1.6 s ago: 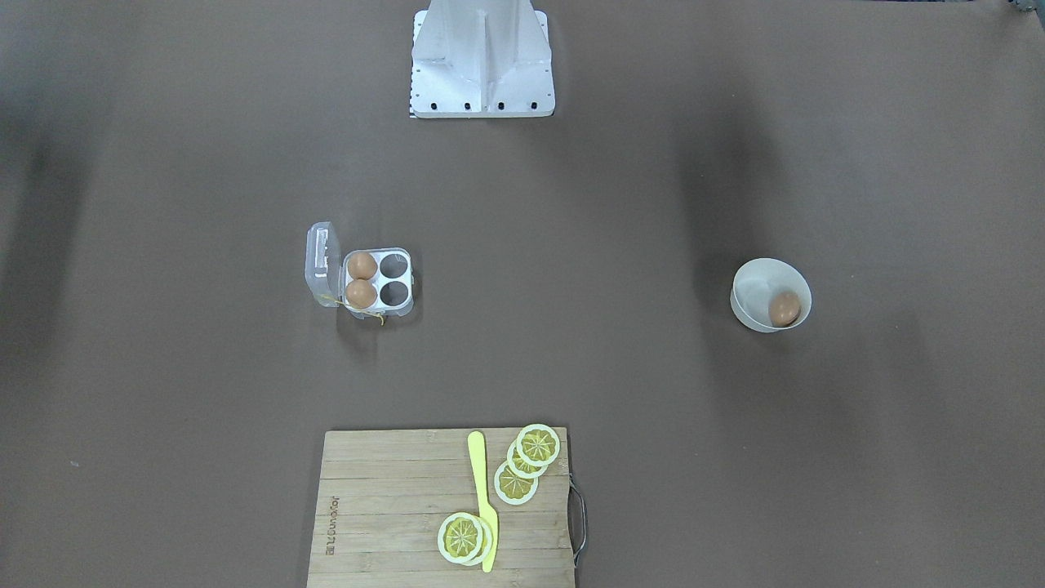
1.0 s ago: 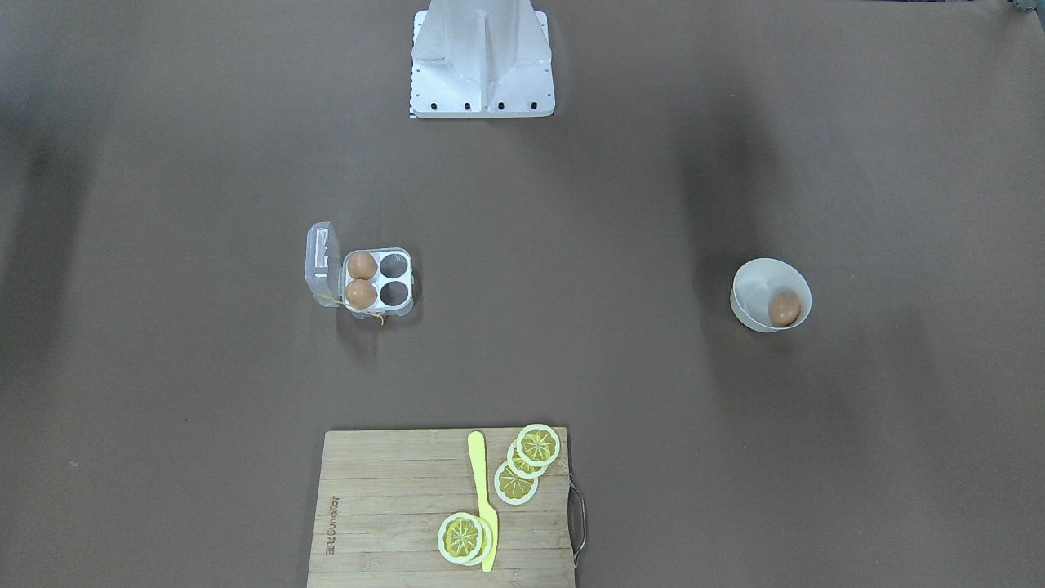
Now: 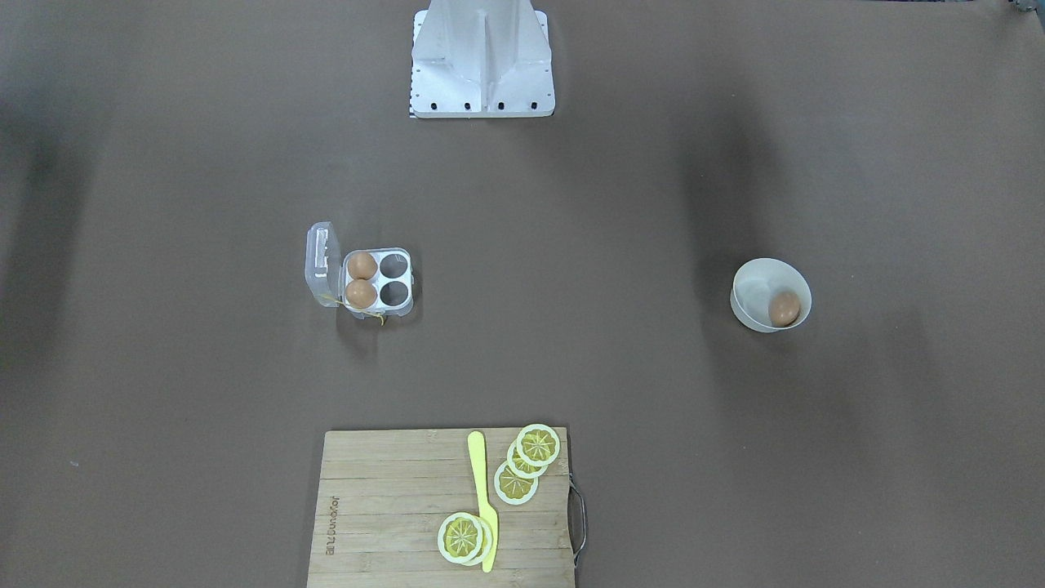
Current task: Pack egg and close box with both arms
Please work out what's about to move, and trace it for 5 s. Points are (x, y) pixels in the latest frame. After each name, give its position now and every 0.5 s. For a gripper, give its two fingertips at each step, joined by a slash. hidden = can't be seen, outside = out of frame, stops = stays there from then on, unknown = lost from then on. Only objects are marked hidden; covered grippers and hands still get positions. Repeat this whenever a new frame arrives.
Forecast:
robot's left gripper: outside outside outside outside outside/(1043, 229) outside/(1035, 228) (992, 258)/(930, 256) (883, 289)/(825, 284) (840, 303)/(784, 297) (822, 302)/(771, 296) (811, 304)/(762, 299)

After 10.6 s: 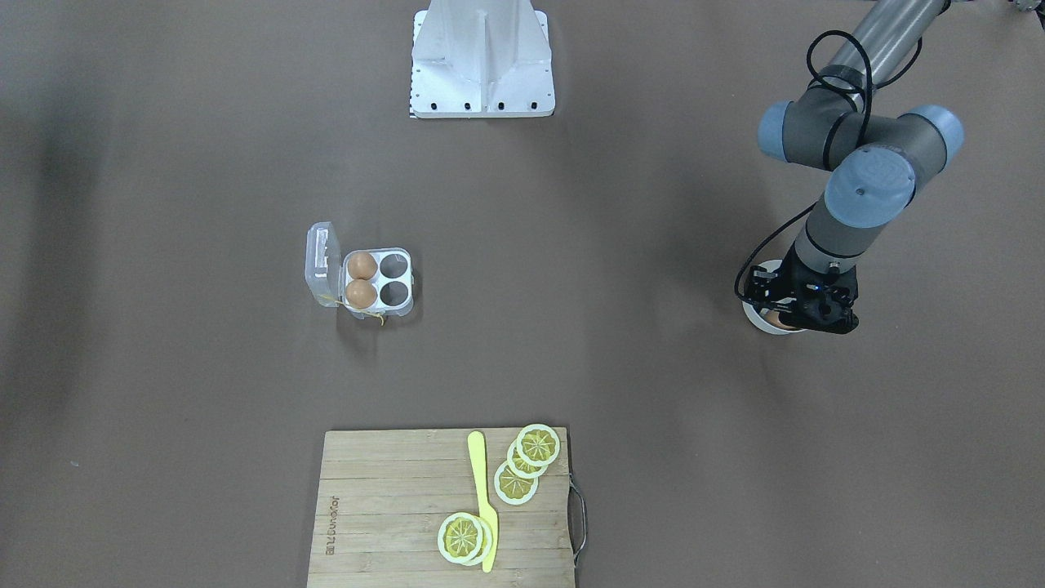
brown egg: (782, 312) (781, 312) (781, 312) (780, 312) (779, 312) (788, 308) (759, 301) (720, 293) (680, 285) (586, 287) (495, 288)
robot's left gripper: (804, 318)/(757, 311) (803, 318)/(758, 311) (802, 318)/(756, 311) (801, 319)/(756, 312) (798, 320)/(760, 314) (805, 315)/(767, 308) (814, 283)/(775, 275) (797, 284)/(757, 274) (706, 287)/(666, 279) (595, 296)/(557, 288) (506, 287)/(470, 277)

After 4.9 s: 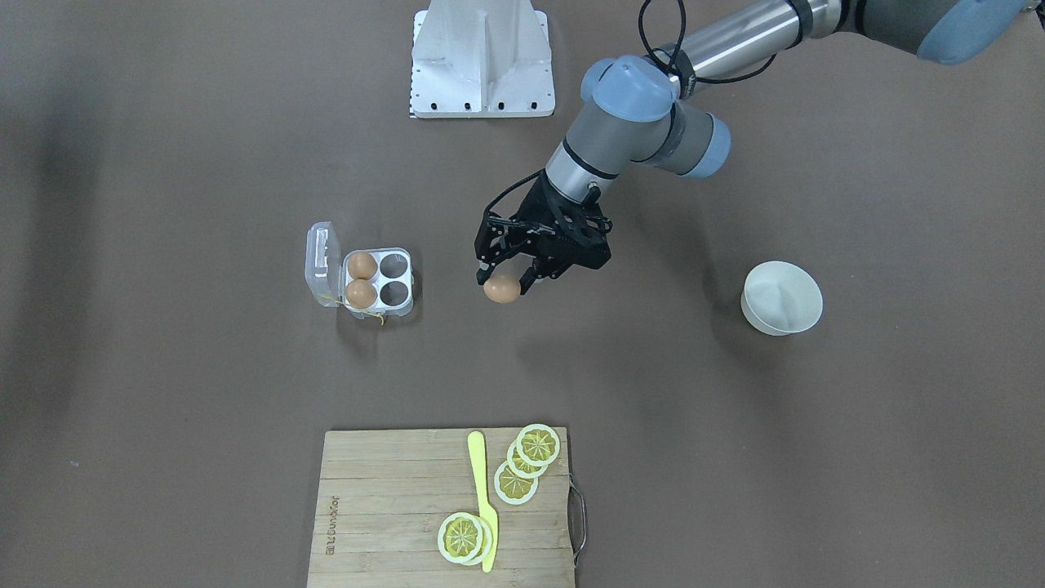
brown egg: (501, 289) (462, 281) (423, 273) (388, 266) stops
robot's left gripper: (517, 291)/(481, 282) (457, 273)/(421, 261) (416, 277)/(379, 264) (405, 275)/(367, 261) (400, 276)/(363, 263) (403, 279)/(365, 267) (405, 277)/(368, 265) (412, 274)/(367, 259) (421, 268)/(366, 249) (437, 281)/(382, 261) (544, 279)/(490, 262)

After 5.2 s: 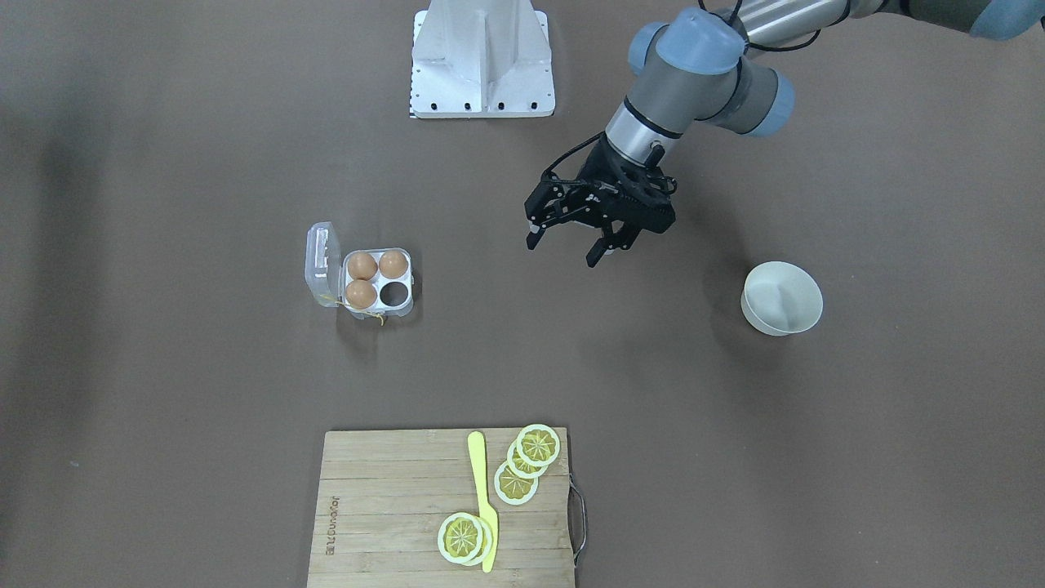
clear plastic egg box lid: (323, 265) (323, 265) (323, 265) (323, 265) (323, 265) (323, 265) (323, 265) (326, 264) (330, 263) (354, 271) (374, 278)
robot's left gripper: (584, 265)/(529, 248) (649, 243)/(596, 227) (756, 223)/(704, 206) (835, 211)/(784, 191) (849, 209)/(798, 190) stops
robot's right gripper: outside outside outside (6, 244)/outside (55, 276)/(55, 276) (151, 280)/(151, 280) (202, 269)/(202, 269) (240, 270)/(240, 270) (280, 274)/(280, 274) (364, 276)/(364, 276) (434, 251)/(434, 251)

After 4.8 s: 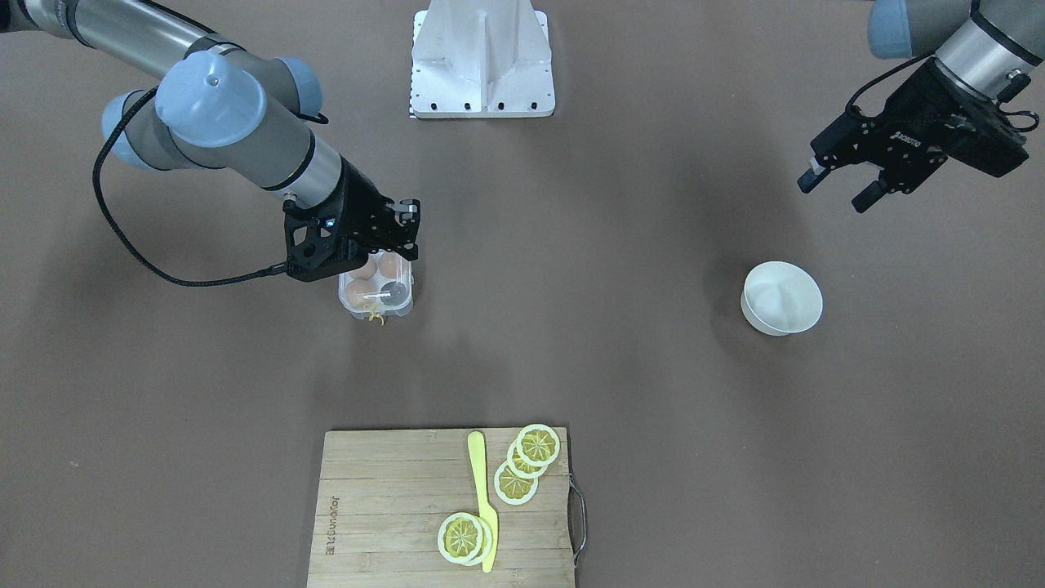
robot's left gripper: (853, 208)/(803, 189) (858, 211)/(807, 193) (881, 209)/(832, 196) (965, 220)/(915, 211) outside/(1004, 213) outside/(1031, 216) outside/(1034, 228) outside/(1030, 216) outside/(1043, 213) outside outside
robot's right gripper: (408, 264)/(408, 264) (448, 234)/(448, 234) (404, 237)/(371, 247) (246, 268)/(176, 284) (44, 266)/outside outside outside outside outside stops

